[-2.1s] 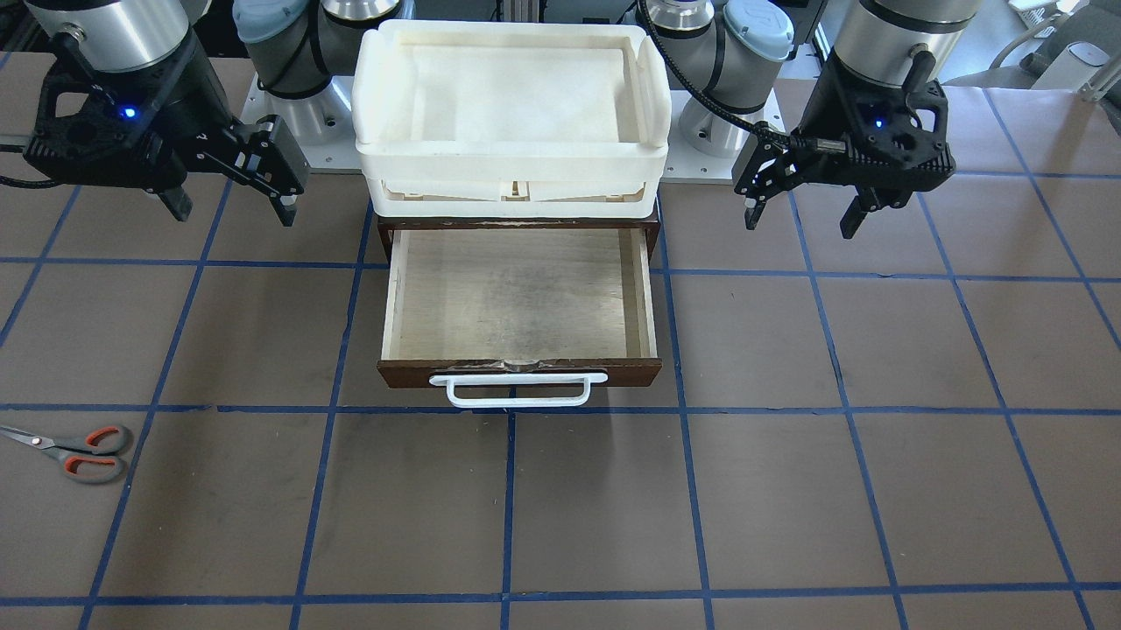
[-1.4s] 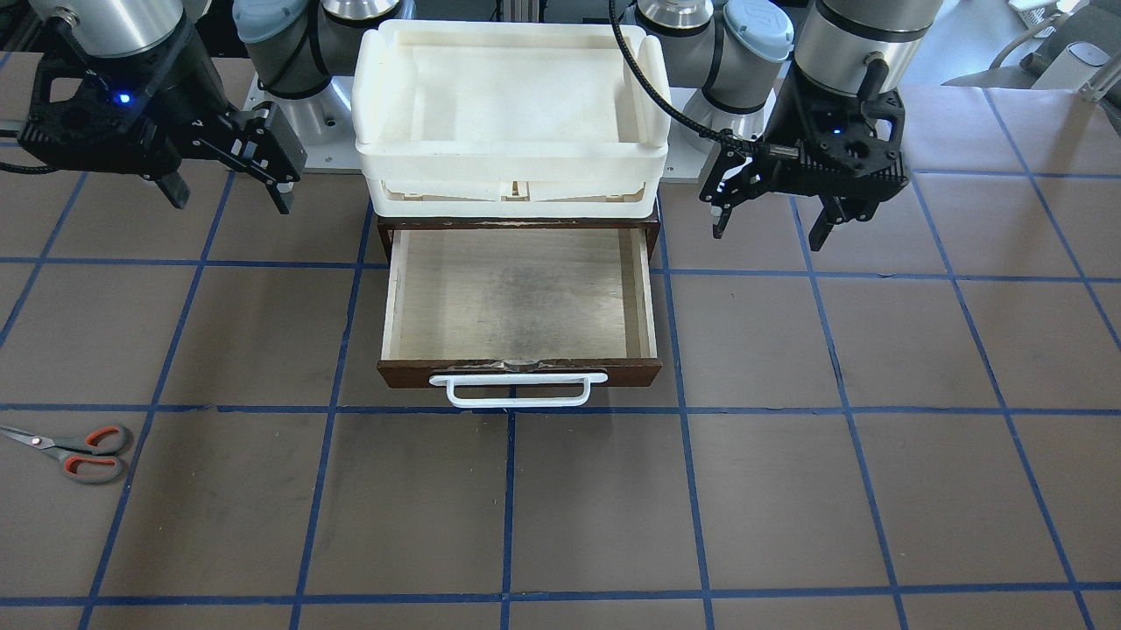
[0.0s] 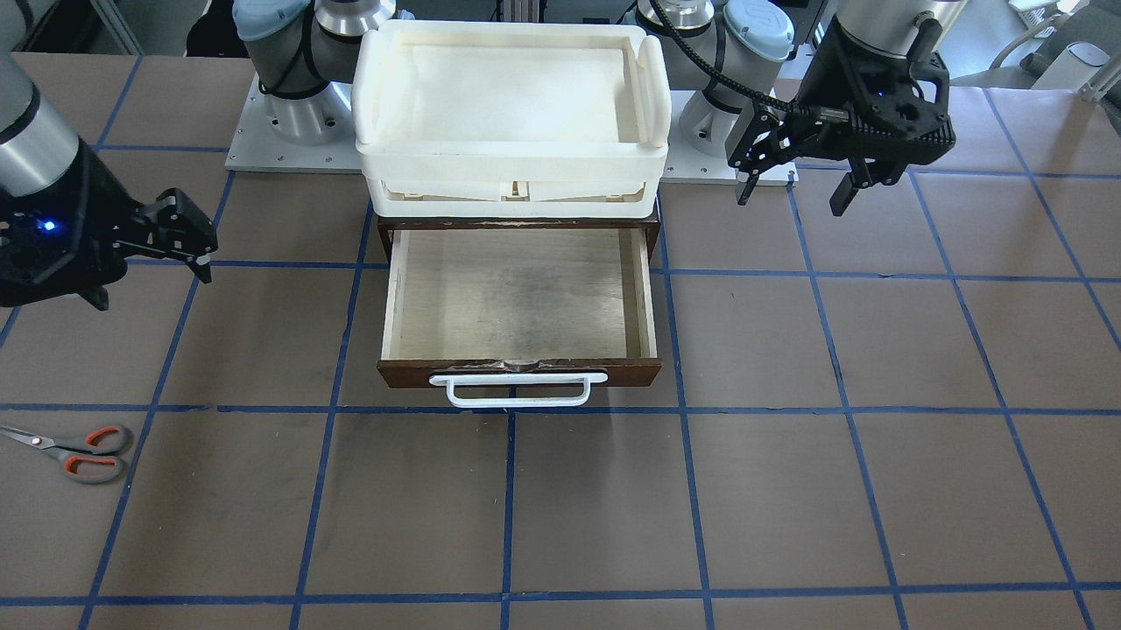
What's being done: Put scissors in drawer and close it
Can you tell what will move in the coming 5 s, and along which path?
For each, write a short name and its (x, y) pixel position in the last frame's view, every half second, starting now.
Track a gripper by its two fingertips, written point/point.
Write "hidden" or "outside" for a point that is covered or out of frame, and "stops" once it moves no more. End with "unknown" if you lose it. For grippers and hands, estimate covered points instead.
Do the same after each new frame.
robot's right gripper: (239, 281)/(156, 305) (155, 323)/(84, 369) (110, 369)/(63, 428) (113, 394)/(92, 454) (127, 401)/(111, 457) (126, 406)/(113, 456) (119, 414)/(106, 450) (119, 417)/(110, 444) (123, 414)/(115, 442) stops

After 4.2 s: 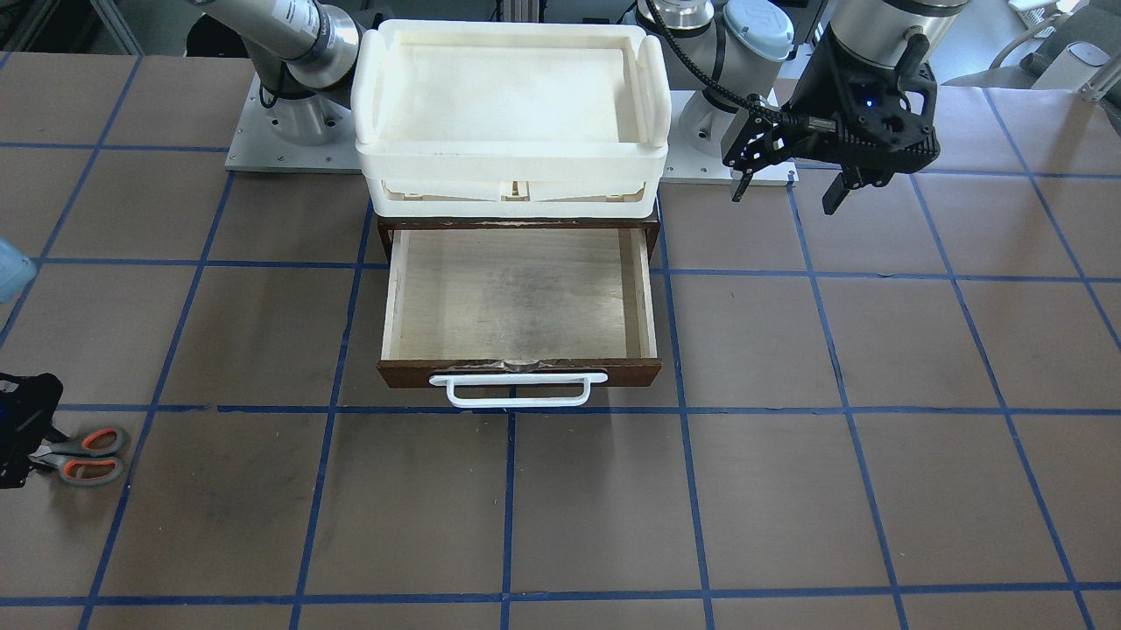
orange and grey scissors: (61, 453) (60, 451) (59, 449) (76, 436) (145, 390) (214, 344) (300, 317) (401, 306) (501, 296) (527, 293) (533, 291)
robot's left gripper: (828, 197)/(742, 189) (832, 197)/(745, 189) (827, 188)/(741, 180) (822, 178)/(735, 170) (820, 181)/(729, 171) (824, 170)/(730, 159) (819, 166)/(727, 155) (816, 157)/(724, 145) stops
robot's right gripper: (124, 414)/(115, 441) (123, 418)/(117, 438) (120, 418)/(114, 437) (114, 412)/(108, 431) (127, 383)/(120, 405) (200, 325)/(191, 348) (320, 299)/(311, 323) (442, 290)/(434, 312) (514, 275)/(509, 296) (535, 275)/(531, 297) (540, 266)/(538, 287)

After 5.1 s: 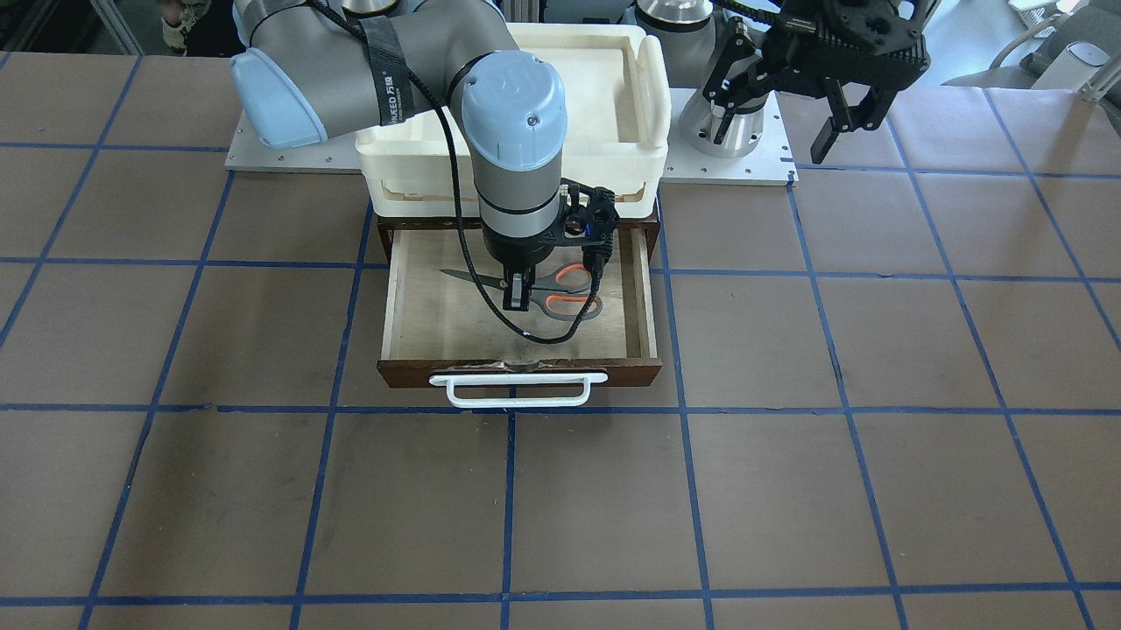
orange and grey scissors: (534, 290) (535, 298) (535, 306) stops
robot's left gripper: (814, 151)/(722, 137) (813, 151)/(721, 137) (813, 153)/(721, 139) (815, 155)/(723, 142) (807, 188)/(718, 176) (765, 258)/(677, 243) (696, 340)/(613, 325) (646, 416)/(566, 403) (624, 438)/(550, 426) (612, 438)/(541, 427) (606, 431)/(537, 420)
robot's right gripper: (539, 266)/(537, 287) (538, 251)/(533, 295) (532, 235)/(516, 298) (486, 203)/(434, 258) (403, 178)/(320, 218) (375, 192)/(285, 209) (370, 199)/(282, 204) (342, 185)/(253, 182) (352, 174)/(266, 172) (329, 196)/(246, 192) (310, 200)/(228, 192)

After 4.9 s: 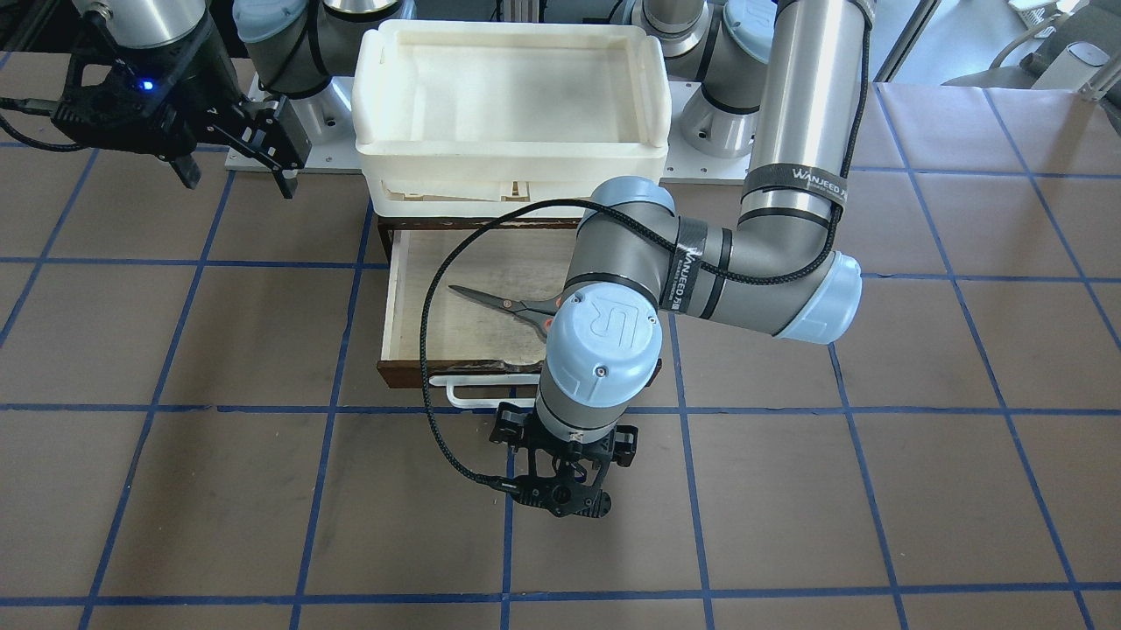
orange and grey scissors: (536, 313) (536, 313) (536, 313) (536, 307) (537, 299) (538, 290) (538, 277) (538, 262) (538, 246) hidden hidden
wooden drawer with white handle: (518, 308) (518, 308) (518, 308) (519, 301) (520, 293) (520, 285) (520, 272) (520, 258) (520, 244) (520, 233) (519, 223)
robot's left gripper: (606, 433)/(537, 422) (603, 419)/(535, 408) (594, 411)/(527, 400) (596, 399)/(528, 389) (597, 390)/(530, 380) (599, 377)/(532, 367) (604, 359)/(538, 350) (611, 338)/(545, 330) (611, 316)/(547, 308) (610, 296)/(546, 288) (610, 280)/(546, 273)
robot's right gripper: (310, 200)/(229, 192) (314, 201)/(231, 194) (319, 217)/(234, 209) (335, 224)/(249, 219) stops

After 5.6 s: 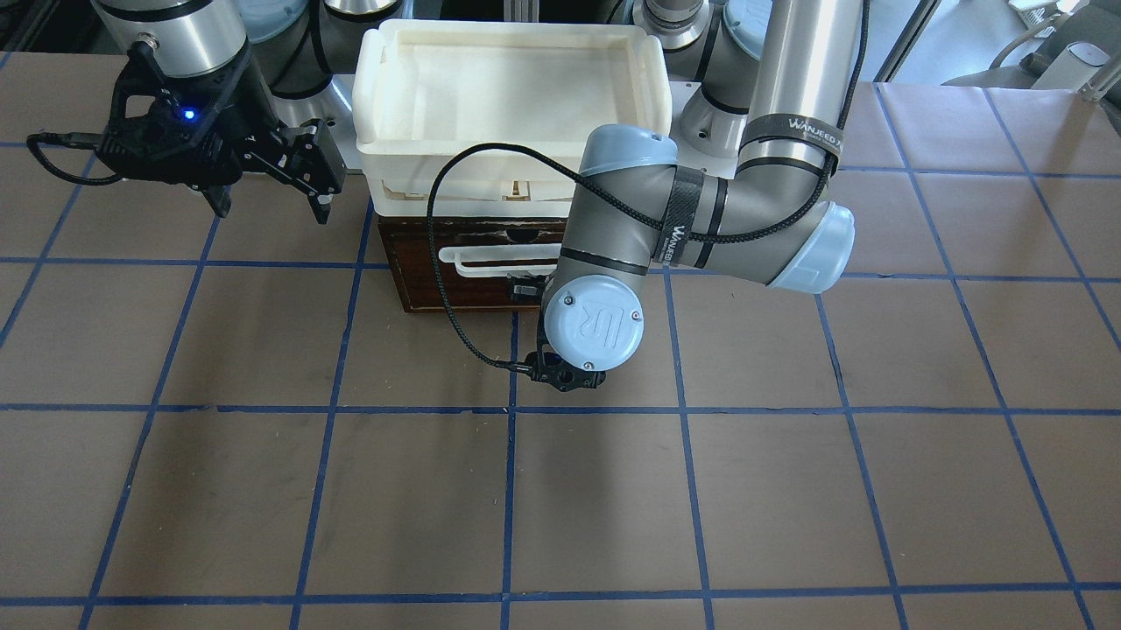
robot's left gripper: (611, 265)/(548, 259) (608, 264)/(545, 257) (612, 284)/(547, 277) (659, 334)/(587, 328) (731, 337)/(648, 334) (791, 276)/(698, 273) (798, 233)/(707, 232) (794, 243)/(708, 244) (788, 218)/(701, 218) (767, 191)/(677, 187) (796, 168)/(706, 170)

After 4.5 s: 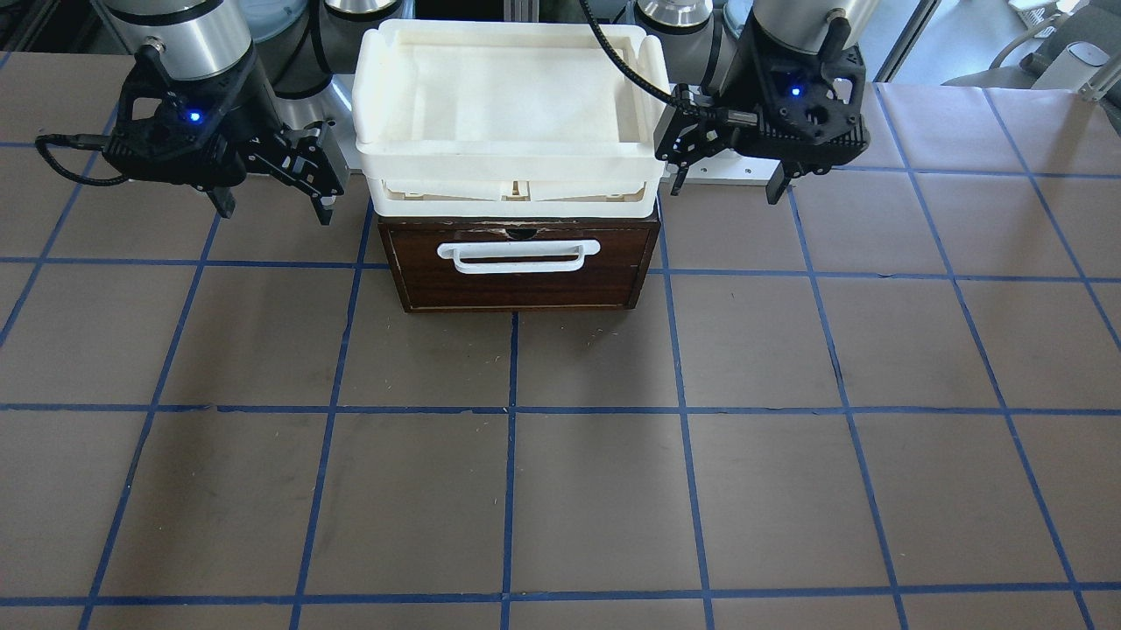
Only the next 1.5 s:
robot's left gripper: (766, 191)/(676, 187) (797, 167)/(707, 169) (801, 176)/(713, 177) (805, 195)/(715, 191)

